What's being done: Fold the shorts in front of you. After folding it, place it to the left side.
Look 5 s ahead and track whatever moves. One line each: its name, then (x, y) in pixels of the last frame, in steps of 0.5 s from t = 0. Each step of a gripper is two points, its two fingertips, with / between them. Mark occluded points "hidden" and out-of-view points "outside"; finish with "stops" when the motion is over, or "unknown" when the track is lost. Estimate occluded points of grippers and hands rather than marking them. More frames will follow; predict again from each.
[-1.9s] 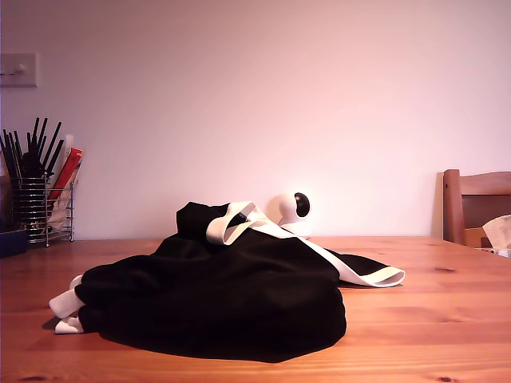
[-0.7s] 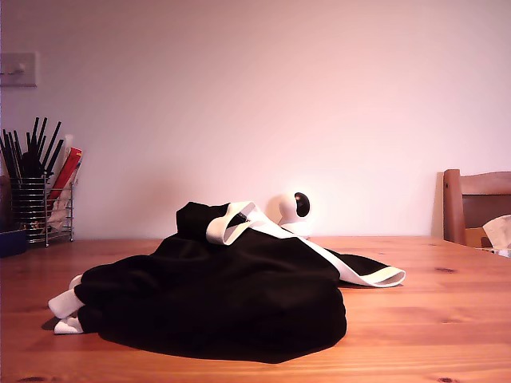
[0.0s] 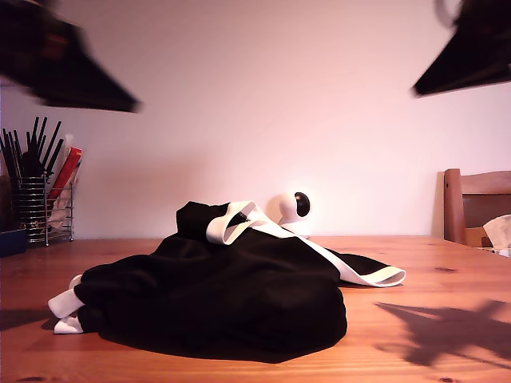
black shorts with white trim: (222, 287) (222, 287) (222, 287) (223, 284) (224, 281) (224, 277) (227, 270) (230, 263) (232, 259) (233, 253) (234, 243)
robot's left gripper: (131, 106)/(131, 106) (210, 151)/(223, 147) (222, 220)/(257, 227) (230, 214)/(250, 219) (229, 203)/(229, 203) (241, 169)/(241, 169) (264, 130)/(265, 130) (277, 111)/(277, 111) (272, 101)/(273, 101) (276, 78)/(277, 78) (273, 57)/(274, 57)
robot's right gripper: (417, 90)/(418, 90) (372, 118)/(372, 119) (372, 118)/(373, 118) (369, 114)/(369, 114) (365, 112)/(365, 112) (359, 111)/(360, 111) (316, 130)/(325, 128) (292, 142)/(307, 139) (295, 166)/(312, 159) (293, 163)/(310, 156) (291, 186)/(302, 181)

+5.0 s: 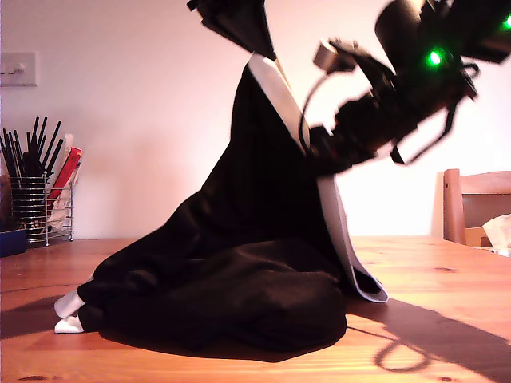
black shorts with white trim: (234, 243) (241, 246) (244, 271) (245, 270) (247, 269) (247, 269) (247, 269) (247, 268) (248, 268) (247, 266) (239, 246)
robot's left gripper: (273, 57)/(274, 57) (253, 68)/(255, 68) (161, 108)/(179, 101) (92, 198)/(111, 188) (118, 155)/(124, 151) (59, 213)/(74, 202) (49, 308)/(81, 283) (62, 321)/(94, 295) (88, 316)/(119, 289) (118, 288)/(119, 287) (142, 122)/(143, 121)
robot's right gripper: (291, 186)/(302, 181) (313, 171)/(313, 171) (325, 176)/(326, 175) (322, 169)/(322, 169) (322, 169)/(322, 169) (322, 170)/(322, 169) (321, 168)/(322, 168) (320, 166)/(320, 166) (320, 166)/(320, 166) (320, 166)/(320, 165) (321, 161)/(321, 160)

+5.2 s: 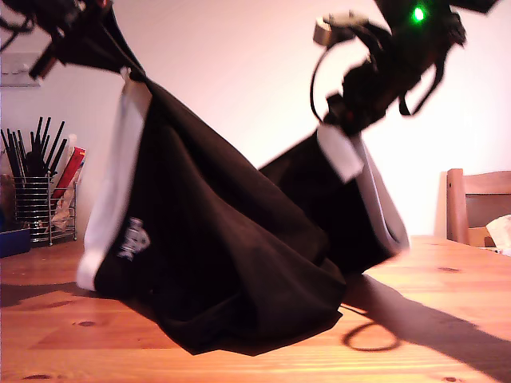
black shorts with white trim: (233, 233) (220, 225) (226, 180) (232, 136) (237, 99) (237, 100) (229, 115) (239, 140) (248, 149) (255, 132) (246, 164)
robot's left gripper: (144, 79)/(145, 78) (108, 96)/(109, 96) (102, 12)/(103, 11) outside outside outside outside outside outside outside (135, 63)/(135, 63)
robot's right gripper: (321, 149)/(322, 148) (336, 114)/(337, 113) (339, 41)/(339, 40) outside outside outside outside outside (329, 8)/(330, 8) (329, 4)/(330, 4) (330, 62)/(330, 62)

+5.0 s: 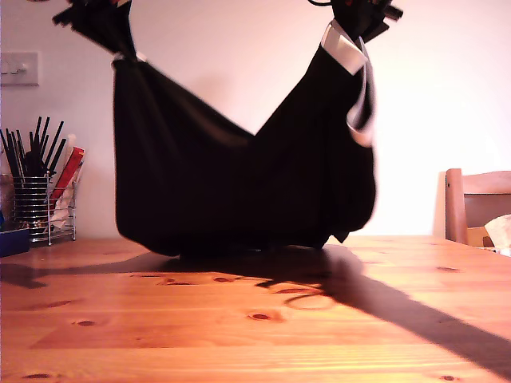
black shorts with white trim: (246, 164) (246, 172) (247, 180) (248, 188) (258, 211) (271, 243) (269, 267) (260, 287) (260, 290) stops
robot's left gripper: (135, 63)/(135, 63) (143, 76)/(144, 75) (145, 94)/(145, 94) (140, 93)/(141, 93) (116, 127)/(116, 127) (94, 206)/(95, 206) (41, 263)/(42, 263) outside outside/(8, 314) (39, 215)/(64, 202) (91, 252)/(113, 242)
robot's right gripper: (330, 62)/(330, 62) (324, 114)/(324, 114) (315, 98)/(316, 98) (342, 85)/(343, 85) (358, 102)/(358, 103) (380, 160)/(381, 160) (399, 236)/(400, 237) (453, 292)/(454, 293) (450, 306)/(482, 319) (423, 173)/(454, 191) (371, 144)/(396, 163)

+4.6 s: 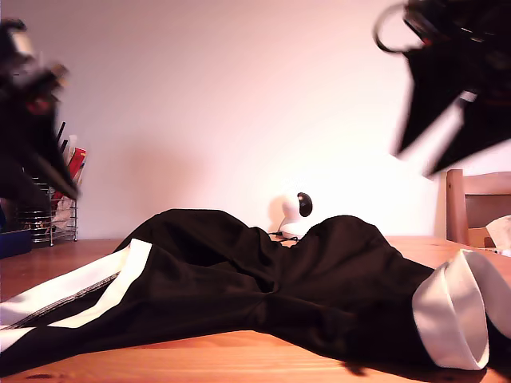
robot's left gripper: (45, 211)/(69, 199) (99, 257)/(119, 247) (111, 280)/(133, 268) (111, 280)/(137, 263) (129, 249)/(152, 233) (128, 256)/(151, 243) (124, 268)/(149, 253) (133, 293)/(154, 281) (141, 284)/(142, 283) (135, 218)/(136, 217) (159, 247)/(160, 246)
robot's right gripper: (410, 165)/(439, 184) (369, 144)/(395, 163) (369, 144)/(394, 163) (369, 144)/(395, 163) (370, 144)/(394, 163) (370, 144)/(394, 163) (367, 142)/(391, 161) (367, 143)/(391, 161) (367, 143)/(391, 161) (367, 143)/(392, 161) (374, 149)/(398, 165)

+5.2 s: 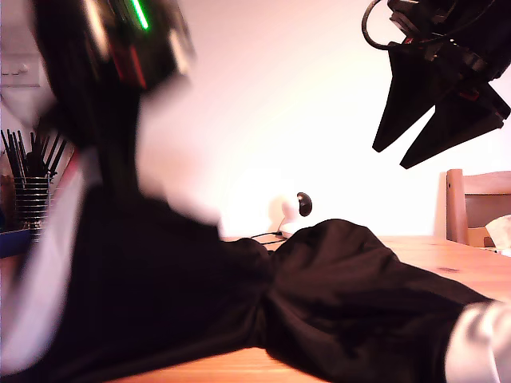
black shorts with white trim: (252, 294) (257, 304) (261, 310) (264, 316) (265, 319) (265, 319) (265, 319) (267, 319) (271, 319) (277, 320) (281, 323)
robot's left gripper: (128, 206)/(129, 205) (146, 173)/(147, 172) (135, 239)/(173, 212) (131, 207)/(162, 196) (109, 213)/(137, 200) (89, 261)/(119, 243) (99, 260)/(128, 238) (117, 278)/(146, 256) (142, 276)/(159, 264) (167, 254)/(169, 253) (165, 261)/(167, 261)
robot's right gripper: (377, 151)/(400, 166) (376, 151)/(400, 166) (372, 147)/(395, 162) (351, 171)/(373, 183) (330, 178)/(350, 186) (334, 174)/(353, 181) (332, 169)/(351, 175) (333, 168)/(352, 173) (351, 167)/(370, 171) (349, 207)/(369, 217) (327, 188)/(345, 200)

